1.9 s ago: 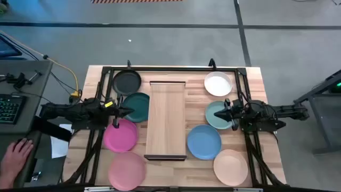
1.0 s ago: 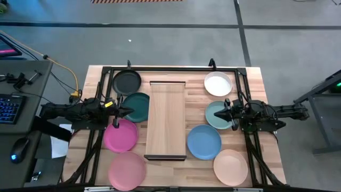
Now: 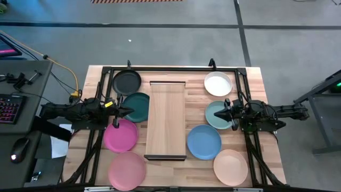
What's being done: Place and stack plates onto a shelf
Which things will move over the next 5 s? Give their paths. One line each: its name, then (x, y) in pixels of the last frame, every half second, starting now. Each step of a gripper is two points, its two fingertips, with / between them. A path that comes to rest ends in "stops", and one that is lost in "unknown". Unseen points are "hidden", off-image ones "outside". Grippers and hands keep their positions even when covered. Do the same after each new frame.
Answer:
robot's right gripper: (214, 115)/(214, 115) (214, 115)/(214, 115) (214, 115)/(214, 115) (214, 115)/(214, 115) (214, 115)/(214, 115) (214, 115)/(214, 115) (214, 115)/(214, 115) (223, 93)/(223, 93) (217, 84)/(217, 84) (215, 88)/(220, 89) (222, 90)/(229, 94)

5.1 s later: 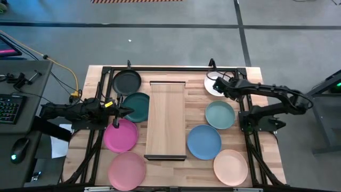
white plate: (218, 84) (218, 83) (215, 82) (209, 76) (199, 62) (168, 94) (167, 101) stops
robot's right gripper: (222, 91)/(229, 94) (222, 92)/(226, 96) (224, 92)/(224, 92) (228, 78)/(228, 78) (212, 66)/(212, 66) (184, 88)/(184, 88) (183, 95)/(183, 95) (184, 94)/(184, 94) (184, 94)/(184, 94) (183, 94)/(185, 94) (209, 98)/(212, 97)

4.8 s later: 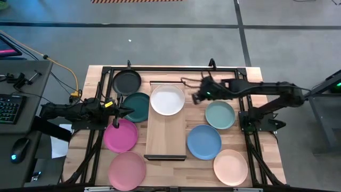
black plate: (127, 82) (127, 82) (127, 82) (127, 82) (127, 82) (127, 82) (127, 82) (127, 82) (127, 82) (130, 75) (133, 63)
robot's left gripper: (135, 110)/(135, 110) (135, 110)/(135, 110) (135, 109)/(135, 109) (128, 93)/(128, 93) (126, 77)/(130, 79) (116, 81)/(121, 80) (115, 95)/(119, 92) (118, 97)/(120, 93) (119, 94)/(120, 93) (117, 86)/(117, 86) (121, 68)/(121, 68)
robot's right gripper: (198, 95)/(201, 94) (201, 100)/(202, 99) stops

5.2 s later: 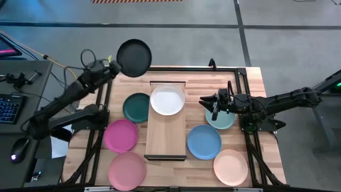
black plate: (134, 58) (140, 74) (154, 106) (162, 127) (164, 135) (165, 135) (167, 136) stops
robot's left gripper: (122, 65)/(122, 65) (123, 73)/(123, 73) (145, 100)/(145, 100) (152, 119)/(152, 119) (150, 129)/(150, 129) (149, 128)/(150, 128) (147, 118)/(149, 119) (130, 82)/(133, 84) (142, 86)/(143, 90) (141, 85)/(143, 91) (120, 86)/(126, 86)
robot's right gripper: (199, 102)/(200, 99) (199, 101)/(200, 99) (199, 100)/(200, 98) (199, 102)/(200, 100) (199, 102)/(200, 100) (199, 102)/(200, 100) (199, 101)/(200, 99) (200, 96)/(201, 94) stops

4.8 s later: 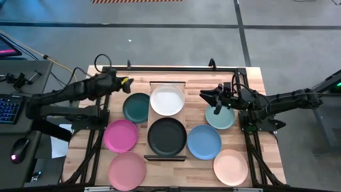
dark green plate: (138, 108) (138, 108) (138, 108) (138, 108) (135, 99) (131, 83) (132, 65) (146, 85) (151, 95) (165, 121) (166, 132)
robot's left gripper: (128, 78)/(133, 79) (120, 97)/(126, 98) (122, 102)/(128, 102) (123, 103)/(127, 103) (123, 100)/(123, 100) (115, 81)/(115, 81) (104, 51)/(104, 51) (134, 83)/(134, 83) (136, 88)/(136, 88) (152, 114)/(152, 114) (149, 125)/(149, 125)

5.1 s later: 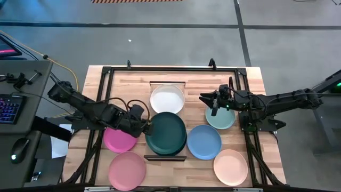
robot's left gripper: (150, 124)/(150, 124) (153, 123)/(153, 123) (154, 123)/(155, 124) (151, 121)/(154, 124) (140, 98)/(141, 100) (148, 109)/(148, 109) (149, 104)/(149, 104) (149, 101)/(149, 101) stops
robot's right gripper: (199, 97)/(200, 95) (199, 97)/(200, 95) (199, 98)/(201, 96) (199, 99)/(201, 97) (192, 109)/(192, 108) (178, 112)/(178, 112) (175, 116)/(175, 116) (175, 114)/(175, 114) (176, 117)/(176, 117) (187, 114)/(187, 114) (192, 142)/(192, 142)

